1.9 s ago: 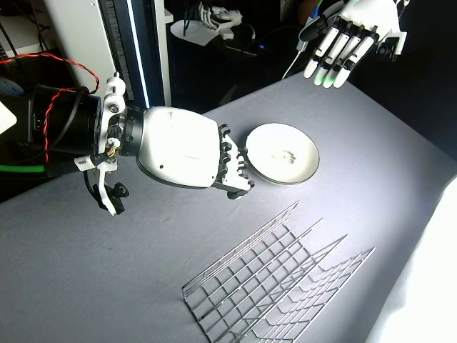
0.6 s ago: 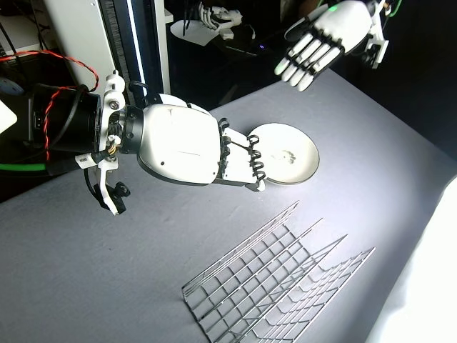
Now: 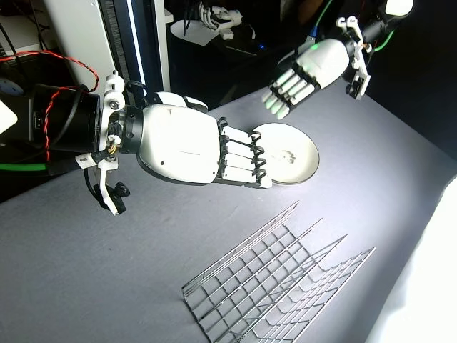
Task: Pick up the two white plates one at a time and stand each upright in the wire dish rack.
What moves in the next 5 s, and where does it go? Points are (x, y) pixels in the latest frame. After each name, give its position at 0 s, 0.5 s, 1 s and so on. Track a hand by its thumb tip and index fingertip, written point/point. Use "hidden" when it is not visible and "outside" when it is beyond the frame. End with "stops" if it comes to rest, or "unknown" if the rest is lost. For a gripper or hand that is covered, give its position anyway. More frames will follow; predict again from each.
white plate: (282, 153) (282, 153) (282, 153) (282, 153) (282, 153) (281, 154) (280, 155) (275, 157) (271, 158) stops
left robot hand: (208, 111)/(262, 141) (205, 109)/(261, 140) (194, 113)/(256, 140) (210, 123)/(269, 129) (208, 143)/(268, 136) (204, 154)/(266, 136) (201, 173)/(264, 136) (197, 175)/(259, 140) (199, 177)/(257, 143) (218, 181)/(267, 147) (229, 182)/(274, 150)
right robot hand: (279, 66)/(264, 100) (286, 90)/(275, 130) (290, 97)/(282, 138) (293, 98)/(284, 140) (295, 99)/(286, 139) (292, 100)/(284, 139) (284, 103)/(276, 142) (277, 108)/(267, 148) (270, 113)/(260, 152) stops

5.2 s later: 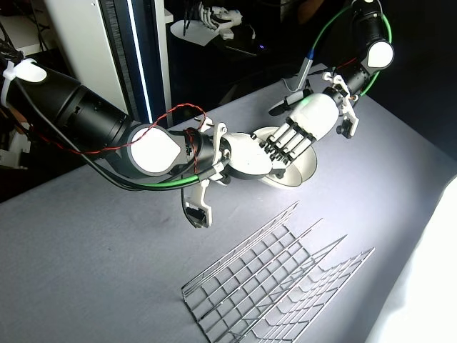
white plate: (271, 158) (271, 158) (268, 158) (268, 158) (267, 158) (266, 153) (271, 153) (285, 149) (291, 144) (300, 139) (300, 145)
left robot hand: (231, 181)/(275, 150) (244, 172)/(275, 150) (246, 165)/(268, 152) (246, 165)/(268, 151) (246, 164)/(268, 150) (249, 157)/(270, 143) (255, 148)/(276, 136) (266, 136)/(290, 125) (276, 124)/(301, 115) (286, 115)/(313, 107) (289, 119)/(318, 111)
right robot hand: (270, 113)/(260, 152) (269, 113)/(260, 152) (270, 112)/(262, 152) (277, 108)/(274, 148) (303, 88)/(308, 133) (318, 72)/(332, 116) (327, 63)/(347, 106) (330, 61)/(352, 103) stops

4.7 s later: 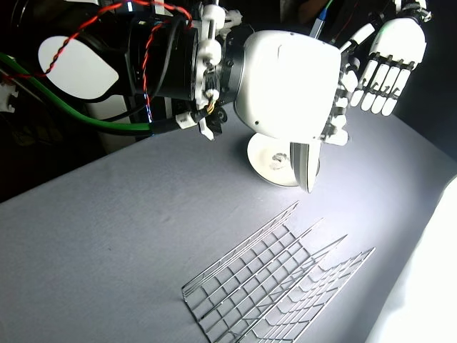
white plate: (306, 136) (297, 151) (290, 158) (303, 154) (318, 156) (316, 173) (315, 192) (313, 211) (314, 229) (308, 248) (288, 270)
left robot hand: (291, 112)/(319, 104) (288, 124)/(317, 116) (285, 130)/(315, 123) (298, 125)/(327, 118) (311, 125)/(340, 117) (309, 142)/(341, 137) (304, 163)/(340, 163) (299, 184)/(340, 188) (295, 205)/(336, 217) (284, 222)/(322, 243) (259, 237)/(302, 260)
right robot hand: (326, 61)/(353, 105) (329, 62)/(354, 106) (331, 64)/(355, 107) (332, 64)/(356, 108) (332, 64)/(356, 108) (330, 65)/(354, 109) (328, 66)/(349, 111) (325, 68)/(344, 112) (319, 72)/(336, 116) (310, 80)/(325, 125) (303, 90)/(317, 134)

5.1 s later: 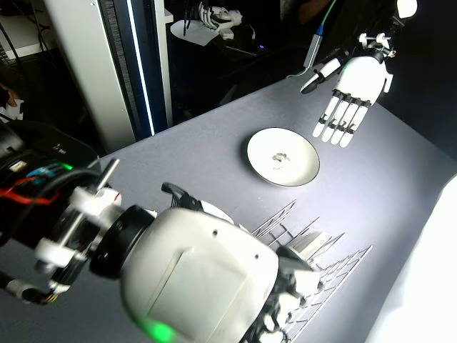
white plate: (283, 157) (283, 157) (283, 157) (283, 157) (288, 154) (294, 152) stops
left robot hand: (253, 239)/(298, 263) (253, 168)/(293, 170) (248, 159)/(271, 144) (218, 149)/(269, 132) (200, 158)/(283, 118) (199, 159)/(273, 127) (220, 163)/(282, 133) (241, 168)/(291, 138) (258, 172)/(299, 143) (265, 176)/(304, 148) (273, 169)/(303, 149)
right robot hand: (302, 91)/(315, 136) (298, 96)/(311, 141) (291, 99)/(302, 144) (287, 104)/(298, 148) (284, 109)/(296, 151) (282, 107)/(296, 151) stops

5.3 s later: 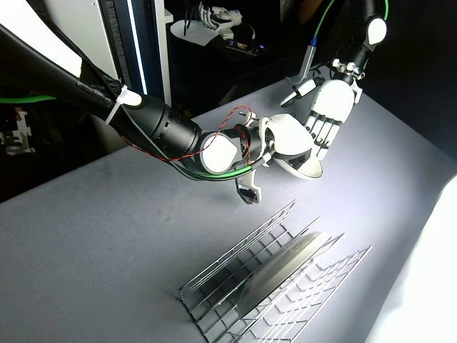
white plate: (293, 152) (289, 152) (285, 150) (285, 144) (289, 136) (301, 149) (304, 175) (290, 208) (281, 224) (277, 229) (278, 233)
left robot hand: (279, 160)/(300, 148) (274, 156)/(295, 144) (272, 146)/(293, 136) (273, 128)/(296, 120) (277, 118)/(302, 111) (290, 126)/(321, 122) (293, 150)/(326, 151) (276, 182)/(311, 190) (264, 199)/(296, 211) (258, 204)/(292, 219) (251, 198)/(303, 220)
right robot hand: (281, 106)/(297, 151) (294, 97)/(311, 143) (309, 83)/(329, 129) (322, 65)/(349, 110) (319, 66)/(346, 110) (320, 66)/(347, 112) (321, 66)/(348, 112) (321, 67)/(348, 113) (319, 68)/(345, 114) (318, 67)/(343, 114) (314, 66)/(338, 114)

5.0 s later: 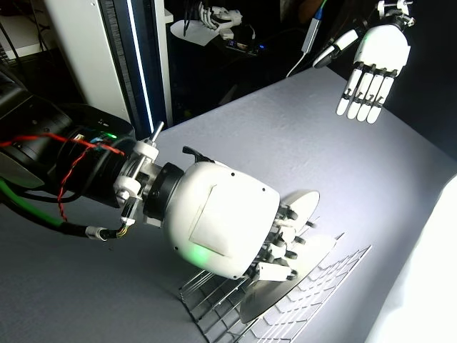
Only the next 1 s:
left robot hand: (251, 198)/(303, 220) (275, 161)/(373, 166) (261, 96)/(336, 91)
right robot hand: (314, 66)/(338, 114) (308, 64)/(329, 112) (293, 58)/(313, 87)

